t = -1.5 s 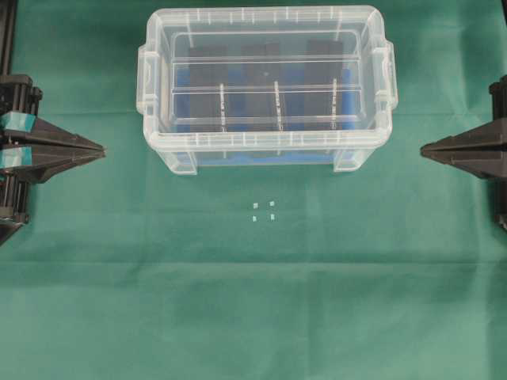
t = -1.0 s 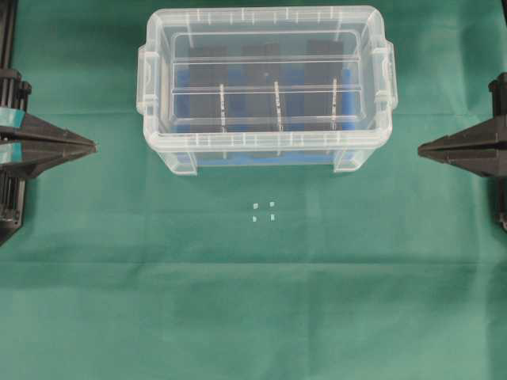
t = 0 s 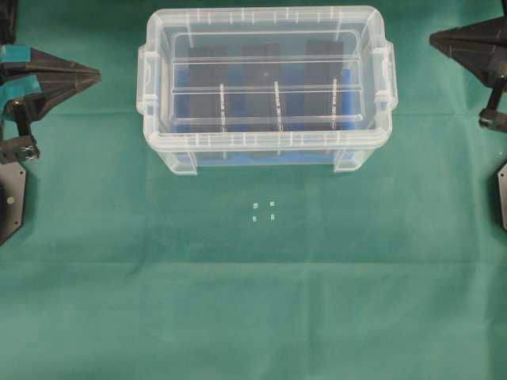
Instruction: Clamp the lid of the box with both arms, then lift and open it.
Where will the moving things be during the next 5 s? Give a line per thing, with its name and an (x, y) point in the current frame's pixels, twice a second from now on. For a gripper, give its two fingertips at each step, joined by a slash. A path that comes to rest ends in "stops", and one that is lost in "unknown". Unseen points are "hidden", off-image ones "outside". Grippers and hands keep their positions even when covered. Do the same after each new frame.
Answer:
robot's left gripper: (93, 76)/(93, 76) (81, 98)/(81, 99) (83, 101)/(83, 102) (108, 106)/(108, 107) (115, 105)/(115, 106) (114, 108)/(114, 109) (111, 100)/(111, 101) (123, 96)/(123, 97) (141, 91)/(141, 91) (143, 89)/(143, 90) (148, 88)/(148, 89)
robot's right gripper: (440, 35)/(441, 32) (459, 66)/(460, 63) (456, 71)/(457, 68) (434, 82)/(435, 79) (426, 87)/(427, 85) (426, 86)/(426, 84) (427, 87)/(427, 85) (421, 87)/(421, 85) (387, 76)/(388, 74) stops

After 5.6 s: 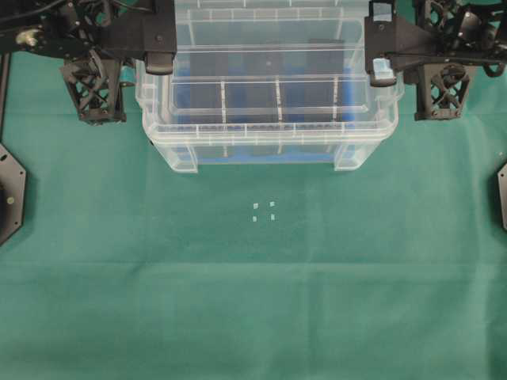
clear plastic lid: (269, 60) (269, 47) (270, 102) (270, 157) (269, 220) (265, 235) (267, 242) (265, 244) (263, 246) stops
robot's left gripper: (146, 78)/(146, 79) (138, 72)/(138, 73) (140, 112)/(140, 113) (136, 171)/(136, 172) (130, 226)/(130, 227) (130, 241)/(130, 241) (143, 252)/(143, 253) (144, 253)/(144, 254) (150, 255)/(150, 256) (111, 260)/(111, 261) (86, 260)/(86, 260)
robot's right gripper: (392, 67)/(393, 65) (397, 53)/(398, 51) (402, 87)/(402, 84) (400, 155)/(400, 152) (403, 214)/(403, 211) (399, 229)/(399, 227) (391, 237)/(391, 235) (381, 241)/(381, 239) (374, 239)/(375, 237) (412, 233)/(413, 231) (434, 223)/(435, 221)

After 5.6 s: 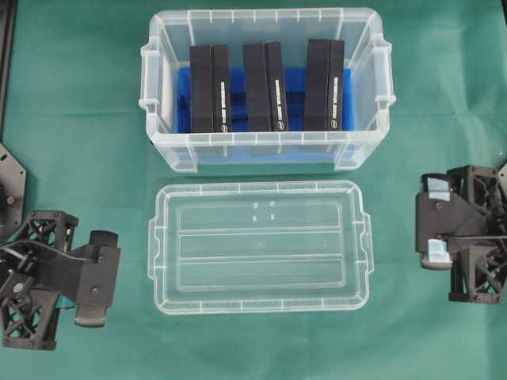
robot's left gripper: (86, 290)/(86, 291) (119, 241)/(118, 242) (140, 130)/(140, 131) (144, 89)/(144, 90) (144, 92)/(144, 93) (146, 114)/(146, 115) (140, 117)/(140, 118) stops
robot's right gripper: (420, 237)/(420, 235) (401, 201)/(401, 198) (409, 70)/(410, 67) (387, 59)/(388, 57) (385, 63)/(385, 61) (380, 79)/(381, 76) (378, 94)/(378, 91) (377, 96)/(378, 94) stops

